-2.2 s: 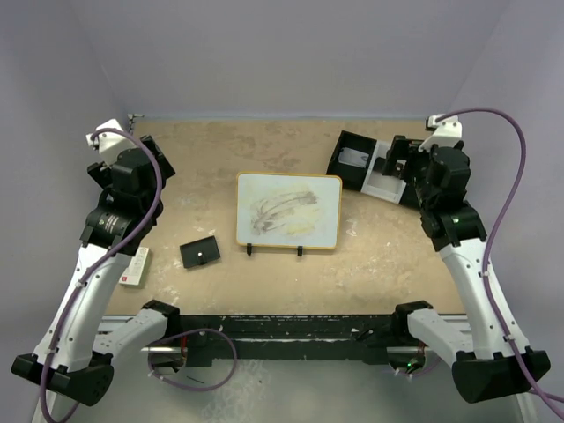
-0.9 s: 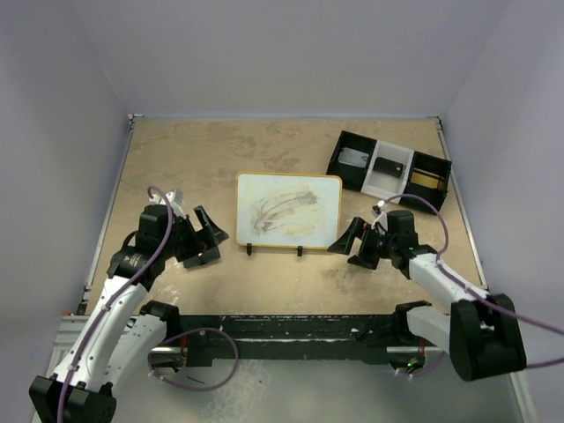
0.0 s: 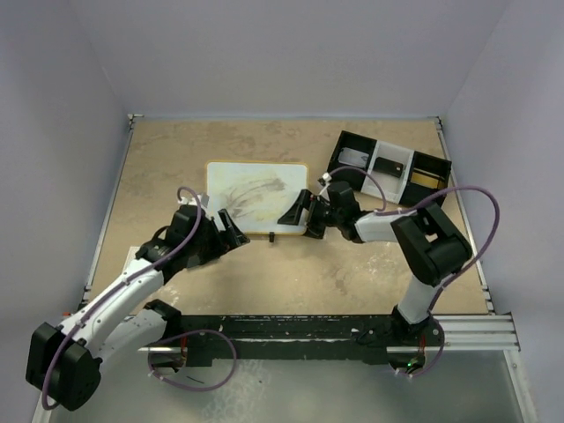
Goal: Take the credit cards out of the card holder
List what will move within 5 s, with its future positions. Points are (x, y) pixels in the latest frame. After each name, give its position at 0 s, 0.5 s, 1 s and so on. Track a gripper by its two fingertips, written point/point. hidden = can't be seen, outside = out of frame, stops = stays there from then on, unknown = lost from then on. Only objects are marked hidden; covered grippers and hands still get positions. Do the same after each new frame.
yellow-framed whiteboard: (257, 197) (237, 189) (238, 187) (235, 153) (233, 134) stops
black and white three-compartment tray: (389, 172) (389, 172) (389, 172) (389, 172) (389, 172) (389, 172) (389, 171) (380, 176) (363, 186) (346, 196) (343, 197)
robot's left gripper: (227, 251)/(249, 240) (237, 241)/(258, 229) (240, 224)/(259, 212) (240, 189)/(256, 179) (235, 169)/(251, 160) (234, 167)/(251, 159) (229, 178)/(248, 170) (223, 180)/(243, 172) (196, 197)/(220, 183) (178, 239)/(203, 222) (184, 245)/(208, 232)
robot's right gripper: (279, 222)/(295, 231) (266, 207)/(284, 217) (299, 202)/(318, 212) (323, 201)/(346, 212) (349, 181)/(375, 193) (362, 173)/(380, 179) (366, 175)/(372, 177) (356, 180)/(362, 181) (339, 200)/(344, 200) (321, 208)/(326, 208) (314, 207)/(326, 207)

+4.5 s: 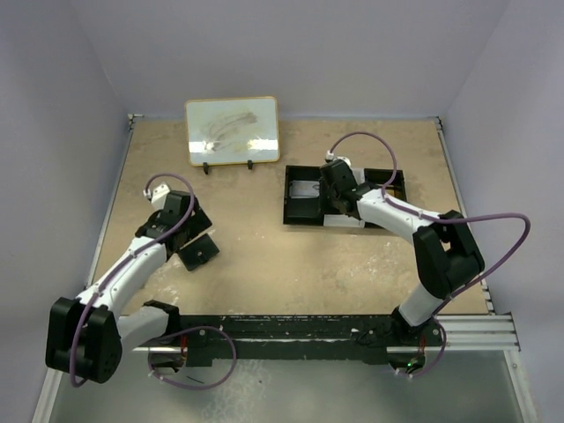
black and white three-compartment tray: (345, 197) (343, 197) (343, 197) (340, 197) (335, 196) stops
black card holder: (198, 252) (201, 254) (217, 259) (237, 268) (246, 277) (247, 280) (249, 282) (263, 286) (285, 293) (281, 289) (280, 287)
robot's left gripper: (179, 239)/(203, 222) (185, 245)/(209, 232) (214, 251)/(237, 240) (233, 256)/(253, 244) (251, 262)/(270, 250) (230, 262)/(255, 250) (226, 275)/(251, 267) (251, 286)/(270, 277) (262, 294)/(283, 285) (247, 280)/(272, 271) (250, 284)/(272, 276)
robot's right gripper: (321, 208)/(326, 208) (313, 207)/(326, 207) (316, 204)/(330, 204) (318, 205)/(325, 205) (308, 205)/(314, 204) (302, 198)/(319, 197) (300, 251)/(316, 253) (291, 288)/(301, 291) (295, 299)/(306, 303) (291, 280)/(299, 285) (289, 247)/(300, 250)

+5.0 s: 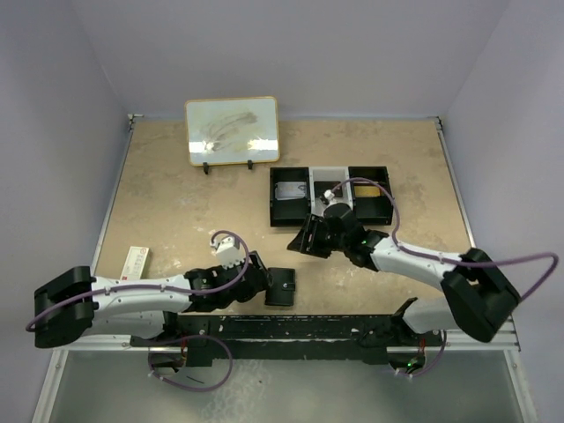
black card holder: (280, 286) (281, 286) (284, 286) (285, 286) (285, 286) (287, 285) (289, 284) (292, 282) (286, 277) (283, 271) (292, 270)
robot's left gripper: (250, 284)/(272, 276) (266, 284)/(278, 280) (270, 284)/(277, 281) (271, 284)/(277, 281) (271, 284)/(277, 282) (271, 284)/(277, 281) (274, 283)/(279, 280) (272, 282)/(279, 280) (249, 271)/(269, 264) (236, 264)/(257, 256) (264, 271)/(286, 266)
robot's right gripper: (289, 247)/(299, 250) (293, 272)/(302, 272) (278, 282)/(288, 285) (284, 283)/(296, 285) (287, 285)/(295, 285) (293, 282)/(299, 283) (309, 283)/(312, 284) (310, 281)/(312, 281) (297, 263)/(299, 263) (292, 258)/(294, 258) (323, 278)/(325, 279)

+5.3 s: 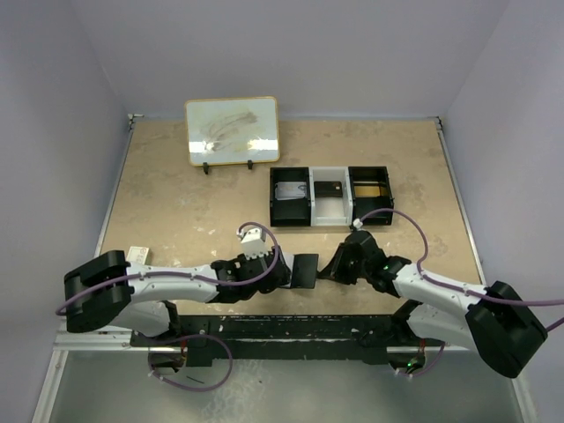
robot's left gripper: (268, 274)/(289, 270) (281, 272)/(299, 269) (300, 274)/(316, 273) (303, 276)/(318, 276) (300, 279)/(315, 278) (274, 270)/(294, 268) (271, 273)/(289, 272) (276, 274)/(291, 273) (290, 272)/(304, 270) (299, 281)/(313, 280) (300, 280)/(313, 281)
robot's right gripper: (322, 274)/(323, 275) (323, 274)/(325, 275) (323, 274)/(328, 276) (322, 250)/(329, 253) (303, 256)/(306, 256) (307, 269)/(310, 270) (307, 269)/(309, 270) (307, 269)/(309, 270) (306, 269)/(309, 270) (317, 254)/(326, 258) (307, 257)/(310, 258)

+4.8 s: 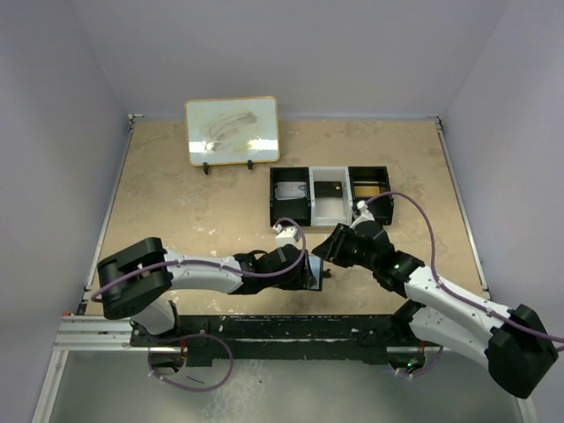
robot's left gripper: (303, 282)/(315, 282) (281, 264)/(297, 265) (272, 270)/(287, 271) (267, 265)/(278, 264) (260, 262)/(271, 261) (266, 265)/(276, 264) (275, 266)/(285, 265) (276, 267)/(286, 266) (274, 266)/(286, 265) stops
robot's right gripper: (313, 251)/(320, 253) (309, 266)/(312, 267) (307, 265)/(311, 266) (293, 257)/(301, 257) (293, 262)/(294, 262) stops

